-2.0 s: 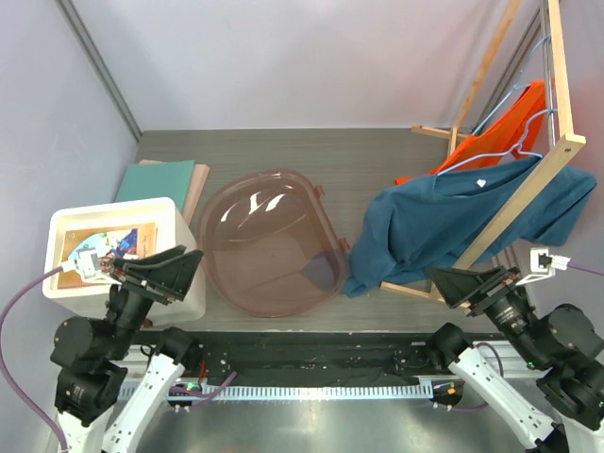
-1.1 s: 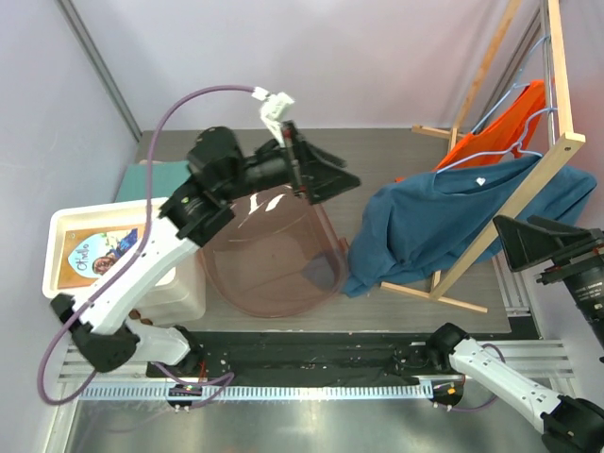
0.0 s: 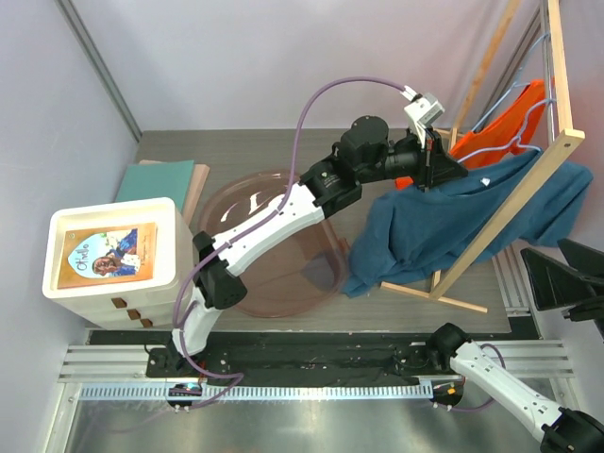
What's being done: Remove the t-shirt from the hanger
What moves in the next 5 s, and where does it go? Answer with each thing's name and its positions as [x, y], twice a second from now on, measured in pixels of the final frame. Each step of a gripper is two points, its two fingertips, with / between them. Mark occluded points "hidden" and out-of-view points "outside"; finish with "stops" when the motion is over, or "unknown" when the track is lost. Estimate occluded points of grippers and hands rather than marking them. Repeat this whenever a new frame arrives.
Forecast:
blue t-shirt: [458, 214] [461, 213] [465, 209] [463, 193] [443, 201] [390, 207] [362, 233] [356, 253] [365, 258] [365, 259] [369, 261]
light blue wire hanger: [510, 160] [517, 156] [516, 147] [509, 117] [483, 134] [419, 122] [390, 165] [398, 196] [416, 206] [418, 206] [420, 211]
orange t-shirt: [479, 149] [481, 149] [481, 148] [481, 146] [480, 149] [483, 156] [475, 156] [467, 156] stops
robot's left gripper: [468, 171]/[469, 171] [476, 163]/[476, 163] [474, 159]/[474, 159] [477, 131]/[477, 131] [452, 151]/[452, 151] [384, 151]/[384, 151] [348, 190]/[348, 190] [356, 210]/[356, 210] [377, 215]/[377, 215] [379, 215]/[379, 215] [375, 218]/[375, 218]
robot's right gripper: [524, 241]/[558, 234] [524, 241]/[559, 235] [525, 241]/[562, 236] [521, 242]/[558, 237] [516, 247]/[552, 240] [450, 256]/[479, 226] [389, 219]/[409, 195] [394, 178]/[416, 167] [408, 176]/[424, 170] [407, 181]/[420, 176] [416, 181]/[433, 176]

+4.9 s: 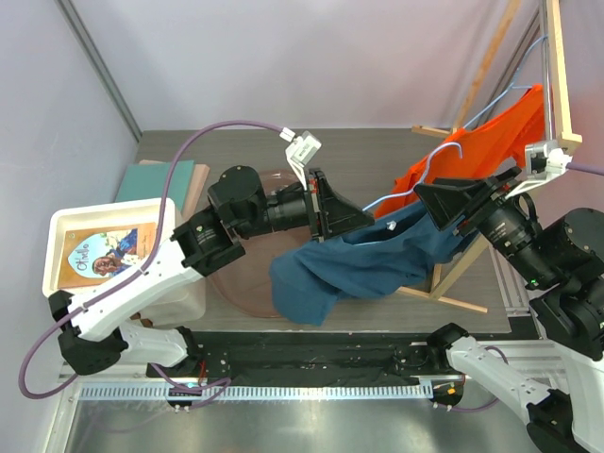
blue t-shirt: [367, 260] [377, 266] [377, 264] [377, 263] [364, 261] [353, 259] [373, 261] [391, 265] [396, 270] stops
light blue wire hanger: [417, 210] [437, 222] [438, 226] [439, 228] [425, 225] [415, 220] [411, 226] [419, 240] [421, 246] [417, 256] [419, 269]
robot's left gripper: [375, 218]/[375, 218] [392, 225]/[392, 225] [366, 215]/[377, 231] [308, 250]/[317, 267] [276, 260]/[276, 260] [247, 252]/[247, 252] [313, 237]/[313, 237] [414, 194]/[414, 194] [389, 215]/[409, 219] [313, 218]/[326, 232] [328, 255]/[334, 273]
robot's right gripper: [416, 181]/[433, 176] [413, 180]/[424, 177] [425, 185]/[430, 183] [426, 184]/[430, 183] [427, 184]/[432, 183] [434, 185]/[439, 183] [424, 184]/[428, 182] [437, 192]/[439, 188] [443, 200]/[446, 197] [432, 214]/[436, 210] [417, 229]/[421, 226]

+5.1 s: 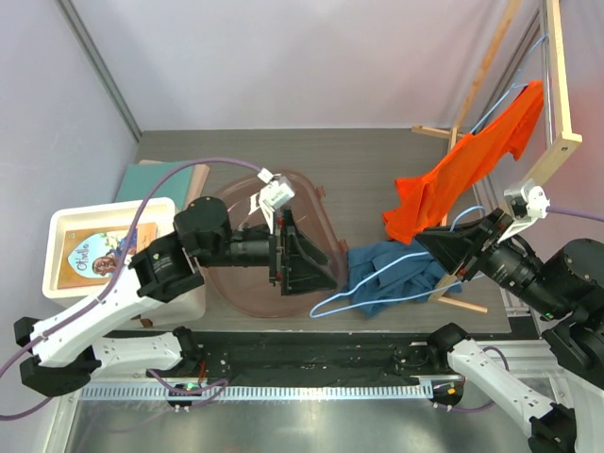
light blue wire hanger: [419, 271] [420, 269] [420, 266] [376, 257] [358, 239] [395, 201] [456, 153] [499, 151] [503, 143] [503, 146] [509, 153]
robot's left gripper: [332, 261]/[338, 280] [334, 274]/[340, 299] [333, 262]/[340, 272] [325, 264]/[325, 264] [263, 254]/[263, 254] [339, 212]/[339, 212] [385, 157]/[385, 157] [411, 153]/[411, 153] [413, 151]/[413, 151] [411, 155]/[411, 155] [419, 163]/[419, 163]
robot's right gripper: [418, 229]/[422, 225] [423, 224]/[428, 222] [422, 223]/[427, 222] [417, 226]/[443, 219] [542, 242]/[571, 240] outside [595, 259]/outside [600, 263]/outside [599, 263]/outside [596, 263]/outside [591, 261]/outside

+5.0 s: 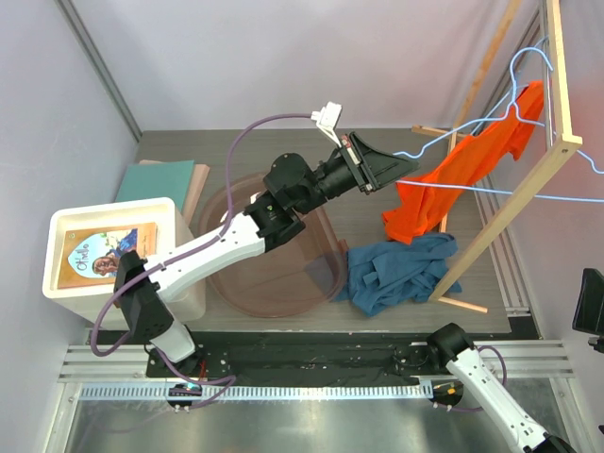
light blue wire hanger: [509, 153] [507, 164] [507, 169] [509, 159] [510, 154] [506, 164] [507, 166] [504, 162] [513, 172] [526, 182] [530, 202]
light blue wire hanger: [507, 102] [507, 103] [507, 103] [507, 105] [507, 106] [507, 106] [507, 106] [508, 106] [510, 109] [512, 112] [514, 116]
robot's left gripper: [418, 163]/[418, 163] [422, 170]/[422, 170] [420, 186]/[420, 186] [420, 175]/[420, 175] [425, 181]/[425, 181] [425, 205]/[425, 205] [423, 208]/[423, 208] [419, 205]/[419, 205] [420, 213]/[420, 213] [434, 217]/[434, 217] [433, 228]/[433, 228]
robot's right gripper: [591, 261]/outside [591, 261]/outside [590, 261]/outside [590, 261]/outside [587, 260]/outside [589, 262]/outside [585, 261]/outside [572, 237]/[602, 245] [570, 234]/[600, 243] [571, 234]/[602, 244] [574, 236]/outside

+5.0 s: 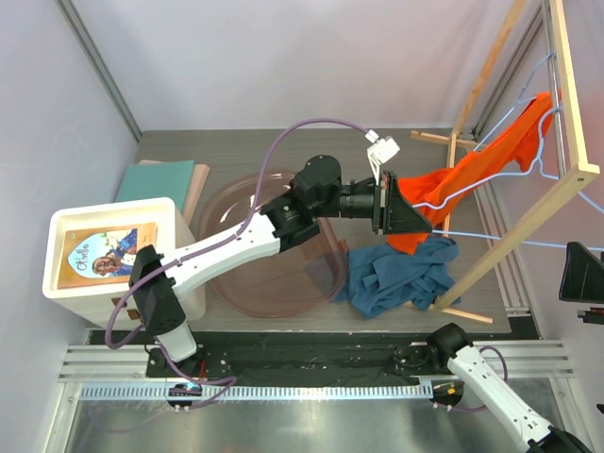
blue t-shirt: [396, 274] [396, 274] [396, 274] [396, 274] [397, 274] [399, 276] [401, 279] [402, 280] [394, 272] [358, 228] [315, 229]
light blue wire hanger: [530, 202] [522, 206] [519, 214] [508, 209] [505, 216] [514, 213] [514, 212] [515, 211] [515, 209] [517, 213] [511, 210]
orange t-shirt: [469, 174] [468, 174] [467, 173] [465, 170] [465, 172] [465, 172] [466, 172] [466, 172] [466, 166] stops
robot's left gripper: [433, 229]/[433, 229] [420, 234]/[420, 234] [418, 240]/[418, 241] [387, 237]/[388, 273] [355, 230]/[377, 248] [371, 255]/[394, 278] [377, 275]/[398, 300] [387, 282]/[387, 283] [382, 266]/[383, 267] [345, 210]/[346, 211] [295, 177]/[296, 177]
robot's right gripper: [574, 236]/outside [569, 238]/[600, 247] [570, 237]/[601, 247] [572, 242]/[602, 252] [564, 247]/[594, 255] [565, 254]/[595, 259] [565, 256]/[594, 261] [564, 257]/[593, 262] [578, 262]/outside [577, 261]/outside [568, 257]/[597, 262]

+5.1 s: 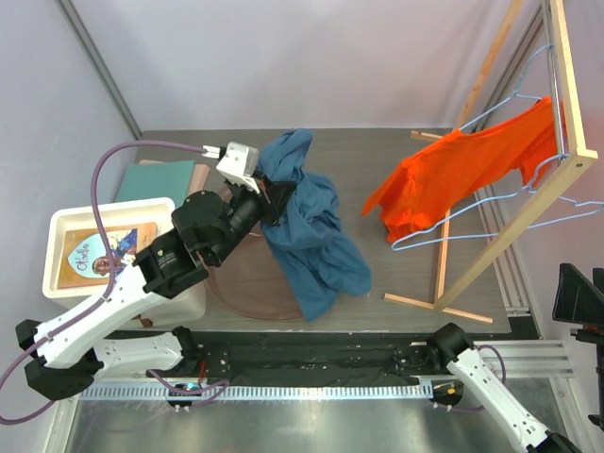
blue t-shirt: [311, 229] [293, 227] [282, 256] [278, 270] stops
orange t-shirt: [462, 167] [465, 171] [463, 174] [464, 173] [465, 173] [465, 173] [465, 173] [473, 173] [482, 170] [501, 148] [473, 160]
light blue wire hanger: [509, 109] [512, 110] [513, 110] [513, 109] [512, 109] [512, 109] [512, 109] [522, 114] [525, 112] [521, 88] [471, 103]
robot's left gripper: [292, 180]/[293, 180] [271, 172]/[271, 172] [282, 239]/[283, 239] [273, 250]/[283, 251] [278, 206]/[310, 215] [397, 151]/[422, 173] [449, 152]/[463, 165] [465, 166]/[467, 167] [464, 157]/[464, 157] [470, 135]/[470, 135] [436, 139]/[436, 139]
robot's right gripper: [566, 257]/[596, 262] [558, 254]/[588, 259] [548, 251]/[579, 256] [546, 250]/[577, 255] [552, 252]/[582, 256] [551, 254]/[582, 257] [557, 256]/[587, 260] [560, 262]/[590, 265] [563, 265]/[591, 268] [567, 268]/[593, 271] [572, 275]/[597, 275]

